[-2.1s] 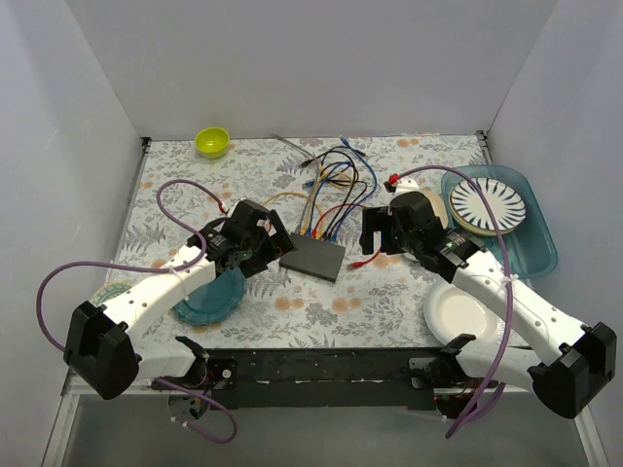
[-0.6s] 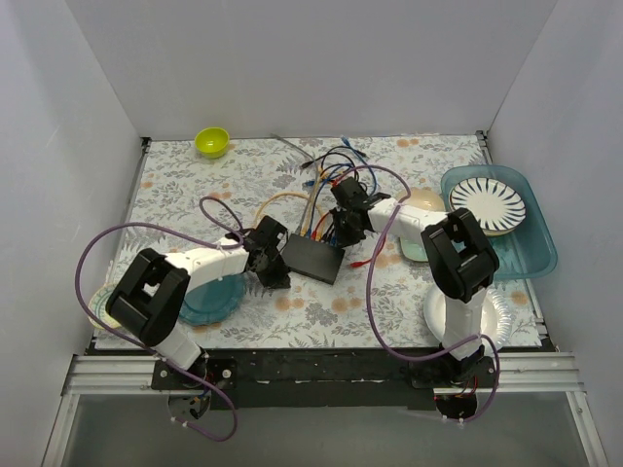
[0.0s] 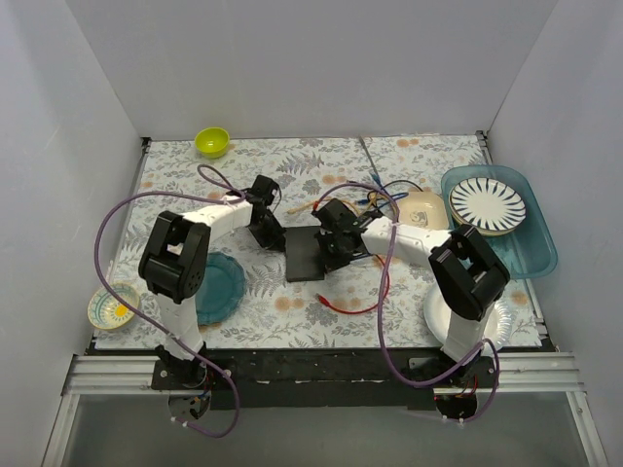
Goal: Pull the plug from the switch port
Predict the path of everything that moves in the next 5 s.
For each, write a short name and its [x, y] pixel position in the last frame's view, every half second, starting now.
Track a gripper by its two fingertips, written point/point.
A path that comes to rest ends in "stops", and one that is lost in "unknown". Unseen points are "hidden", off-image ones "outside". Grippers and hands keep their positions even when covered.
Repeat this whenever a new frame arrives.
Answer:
black network switch: [305, 254] [301, 248] [301, 248] [301, 248] [298, 238] [290, 219] [283, 201] [286, 202] [286, 205] stops
red ethernet cable: [360, 278] [354, 272] [354, 272] [354, 272] [342, 274] [307, 263] [269, 247] stops
blue ethernet cable: [380, 233] [378, 232] [378, 232] [378, 232] [374, 232] [354, 246] [331, 265] [331, 265] [329, 269] [325, 274] [325, 273]
black ethernet cable: [387, 220] [383, 220] [380, 226] [378, 228] [376, 225] [359, 236] [339, 253] [339, 251] [338, 254] stops
grey ethernet cable: [368, 192] [366, 190] [366, 190] [366, 190] [367, 190] [366, 202] [364, 219] [364, 220] [364, 224] stops
robot's left gripper: [283, 250]/[285, 249] [268, 229]/[274, 224] [296, 279]/[302, 277] [313, 304]/[319, 302] [298, 276]/[305, 272] [283, 247]/[290, 242] [263, 228]/[269, 223] [257, 241]/[263, 235] [263, 253]/[270, 247] [266, 244]/[273, 239] [264, 226]/[270, 220]
robot's right gripper: [324, 271]/[325, 271] [318, 228]/[343, 222] [334, 203]/[343, 202] [337, 215]/[348, 214] [344, 235]/[355, 234] [314, 251]/[325, 249] [303, 245]/[315, 243] [341, 239]/[350, 239] [317, 284]/[326, 283] [298, 303]/[316, 294] [328, 195]/[336, 196]

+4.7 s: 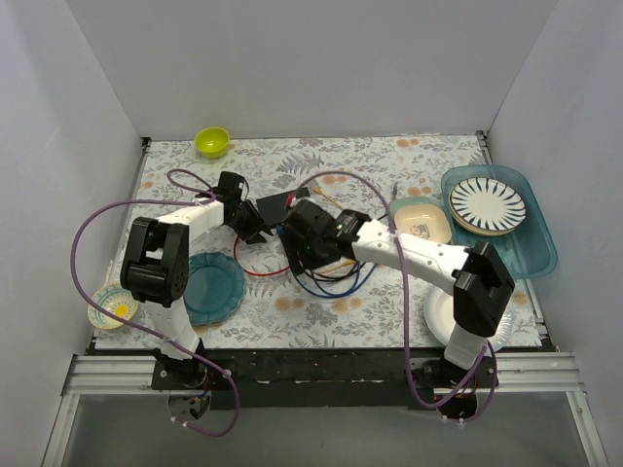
black network switch: [286, 208] [286, 208] [286, 208] [296, 224] [300, 231] stops
red ethernet cable: [270, 252] [270, 252] [270, 252] [271, 264] [272, 269] stops
blue ethernet cable: [325, 273] [325, 273] [325, 273] [324, 299] [323, 309] stops
yellow ethernet cable: [337, 224] [337, 226] [337, 226] [337, 260] [337, 274] stops
black ethernet cable: [335, 258] [335, 258] [335, 258] [339, 278] [341, 287] [341, 286] [341, 284] [344, 280] stops
grey ethernet cable: [364, 229] [364, 229] [364, 233] [359, 261] [356, 273] stops
cream square dish: [422, 226] [422, 226] [422, 226] [417, 230] [412, 235] [411, 236] [412, 236] [418, 231] [424, 231] stops
pale green dish: [417, 231] [417, 231] [417, 231] [410, 235] [407, 239] [409, 241] [413, 238] [420, 232] [426, 226] stops
robot's left gripper: [266, 240]/[272, 234] [262, 237]/[268, 231] [265, 262]/[271, 256] [275, 269]/[281, 264] [271, 256]/[279, 250] [257, 271]/[279, 249] [268, 273]/[288, 257] [294, 276]/[314, 265] [297, 285]/[316, 276] [283, 274]/[305, 264] [268, 283]/[289, 266]
robot's right gripper: [295, 270]/[318, 262] [329, 205]/[332, 205] [336, 250]/[336, 250] [325, 296]/[325, 296] [331, 244]/[334, 244] [341, 233]/[347, 233] [371, 244]/[371, 244] [389, 245]/[389, 245] [401, 214]/[401, 214] [381, 204]/[381, 204] [326, 216]/[327, 216]

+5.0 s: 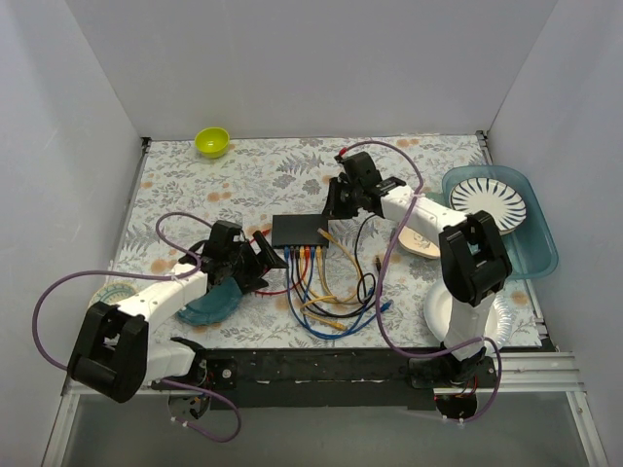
blue ethernet cable: [323, 309] [323, 309] [323, 309] [323, 309] [313, 312] [309, 313] stops
grey ethernet cable: [358, 275] [358, 275] [358, 275] [359, 276] [357, 285] [357, 289] stops
robot's left gripper: [268, 283]/[288, 266] [270, 277]/[286, 260] [278, 266]/[289, 252] [282, 256]/[290, 244] [283, 248]/[290, 235] [272, 244]/[281, 230] [273, 251]/[280, 239] [279, 250]/[284, 242] [284, 252]/[288, 245] stops
robot's right gripper: [322, 216]/[324, 216] [299, 210]/[300, 210] [307, 222]/[307, 222] [313, 189]/[313, 189] [320, 217]/[320, 217] [321, 188]/[321, 188] [300, 234]/[301, 234] stops

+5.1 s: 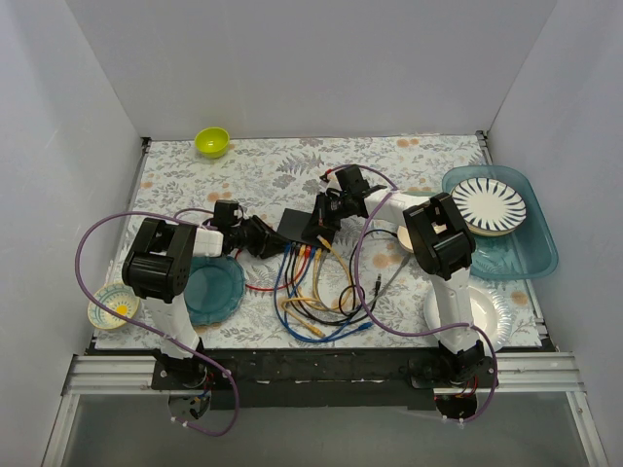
robot's left gripper: [286, 248]/[289, 241] [288, 247]/[289, 244] [287, 249]/[289, 245] [285, 254]/[287, 251] [287, 252]/[289, 249] [286, 256]/[288, 254] [287, 255]/[289, 252] [290, 251]/[294, 245] [280, 255]/[293, 235] [282, 245]/[299, 222] [278, 256]/[294, 236]
robot's right gripper: [303, 236]/[303, 236] [303, 236]/[303, 236] [303, 236]/[303, 236] [302, 237]/[302, 237] [301, 231]/[306, 231] [301, 221]/[306, 222] [304, 218]/[309, 219] [309, 223]/[314, 223] [307, 230]/[310, 231] stops

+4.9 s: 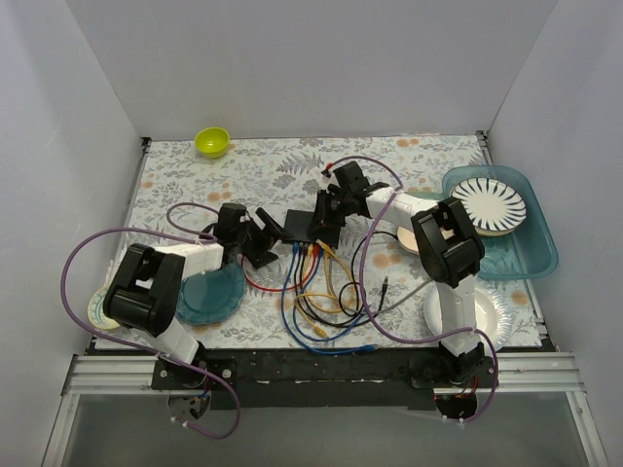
robot's left gripper: [277, 256]/[293, 236] [288, 255]/[295, 244] [288, 246]/[293, 237] [290, 246]/[296, 238] [294, 246]/[299, 240] [294, 251]/[298, 244] [296, 248]/[300, 242] [297, 248]/[298, 245] [297, 248]/[298, 245] [296, 248]/[298, 245] [292, 251]/[294, 248]
robot's right gripper: [309, 231]/[312, 231] [312, 231]/[315, 232] [312, 231]/[314, 231] [313, 230]/[315, 230] [314, 229]/[316, 229] [314, 229]/[316, 229] [315, 228]/[317, 228] [316, 228]/[318, 228] [311, 235]/[312, 235] [303, 244]/[304, 245] [299, 246]/[301, 246]

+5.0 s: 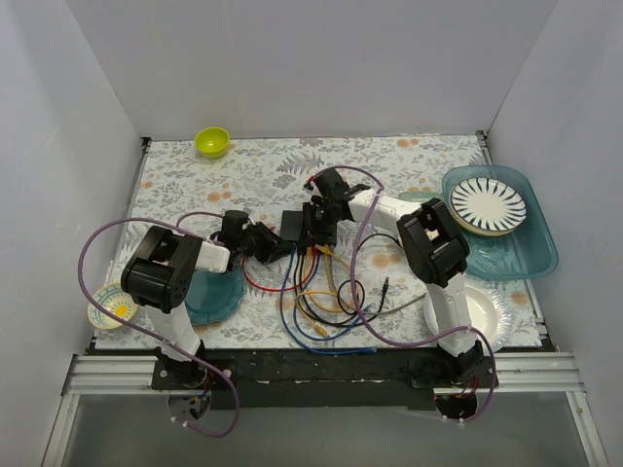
black network switch: [309, 228] [307, 228] [306, 228] [307, 228] [306, 228] [306, 228] [299, 221] [294, 214] [293, 209] [293, 207] [297, 216]
red ethernet cable: [275, 266] [275, 267] [275, 267] [275, 267] [275, 267] [275, 267] [274, 263] [272, 258] [271, 252] [271, 250] [279, 260]
blue ethernet cable: [311, 321] [309, 321] [309, 321] [310, 321] [310, 321] [310, 321] [310, 319] [308, 315] [304, 305] [302, 302] [313, 313]
yellow ethernet cable: [339, 280] [339, 280] [339, 279] [339, 279] [339, 279] [339, 279] [339, 269] [338, 259] [336, 250] [335, 247] [341, 253]
black ethernet cable: [341, 289] [345, 291] [348, 292] [349, 292] [349, 292] [349, 292] [349, 286] [347, 279] [345, 272] [344, 270] [354, 275]
grey ethernet cable: [368, 300] [367, 300] [367, 301] [367, 301] [367, 301] [367, 301] [366, 292] [364, 283] [361, 279] [360, 277] [368, 282]
robot's left gripper: [292, 251]/[294, 248] [290, 255]/[292, 252] [289, 259]/[291, 256] [283, 239]/[290, 231] [299, 226]/[304, 218] [305, 234]/[310, 226] [300, 236]/[305, 228] [296, 230]/[301, 221] [304, 209]/[307, 200] [290, 175]/[293, 167] [280, 188]/[284, 181]
robot's right gripper: [299, 246]/[301, 246] [298, 247]/[299, 247] [298, 247]/[299, 247] [324, 235]/[329, 236] [336, 246]/[344, 248] [328, 244]/[336, 248] [317, 229]/[324, 233] [316, 228]/[322, 232] [319, 228]/[323, 231] [326, 232]/[330, 235] [329, 233]/[334, 235]

